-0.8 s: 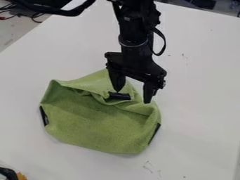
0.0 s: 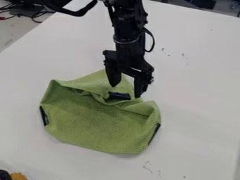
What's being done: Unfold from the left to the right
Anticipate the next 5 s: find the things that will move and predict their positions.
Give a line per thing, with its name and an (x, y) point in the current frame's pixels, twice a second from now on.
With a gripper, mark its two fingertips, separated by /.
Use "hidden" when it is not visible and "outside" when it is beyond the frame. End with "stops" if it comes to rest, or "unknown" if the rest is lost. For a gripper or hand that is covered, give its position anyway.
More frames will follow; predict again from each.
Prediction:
green cloth: (102, 113) (102, 113) (102, 113) (102, 114) (102, 114) (102, 114) (103, 113) (103, 109) (102, 106) (100, 103) (100, 103)
black robot gripper: (114, 87)/(137, 98) (105, 88)/(129, 98) (97, 90)/(121, 99) (95, 91)/(116, 99) (99, 94)/(110, 98) (100, 95)/(105, 97) (101, 81)/(106, 84) (99, 65)/(103, 67) (89, 58)/(93, 60) (79, 53)/(85, 55) (76, 51)/(87, 55)

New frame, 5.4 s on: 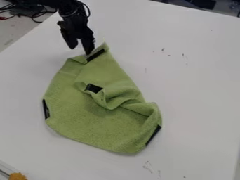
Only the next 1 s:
black robot gripper: (72, 49)/(88, 54) (80, 43)/(98, 50) (85, 39)/(104, 48)

